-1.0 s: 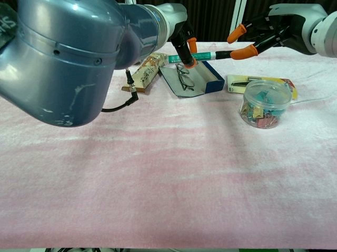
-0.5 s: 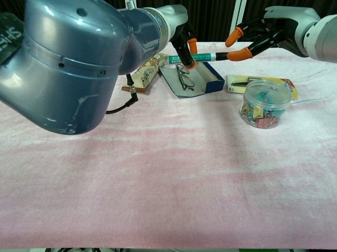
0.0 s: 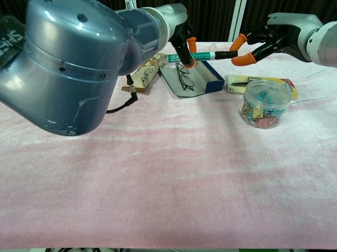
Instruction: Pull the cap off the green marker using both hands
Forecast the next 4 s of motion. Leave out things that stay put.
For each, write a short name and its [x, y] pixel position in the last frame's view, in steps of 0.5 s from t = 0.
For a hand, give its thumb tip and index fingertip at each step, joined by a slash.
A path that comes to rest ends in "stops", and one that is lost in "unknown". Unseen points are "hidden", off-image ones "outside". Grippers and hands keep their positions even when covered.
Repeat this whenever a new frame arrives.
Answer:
green marker: [193, 57] [194, 58] [195, 59] [194, 59] [185, 57] [145, 81] [140, 99] [142, 112] [143, 117]
black marker cap: [226, 55] [227, 56] [228, 56] [234, 55] [248, 51] [254, 84] [237, 93] [230, 114] [227, 119]
left robot hand: [193, 63]/[193, 53] [194, 64]/[194, 54] [195, 64]/[195, 54] [192, 66]/[193, 55] [183, 63]/[184, 53] [143, 87]/[146, 77] [136, 104]/[141, 94] [137, 112]/[148, 79] [141, 99]/[152, 57]
right robot hand: [232, 61]/[231, 51] [231, 61]/[231, 53] [230, 61]/[232, 54] [236, 59]/[238, 52] [250, 56]/[252, 49] [256, 89]/[258, 81] [239, 98]/[242, 90] [240, 103]/[238, 79] [249, 98]/[249, 57]

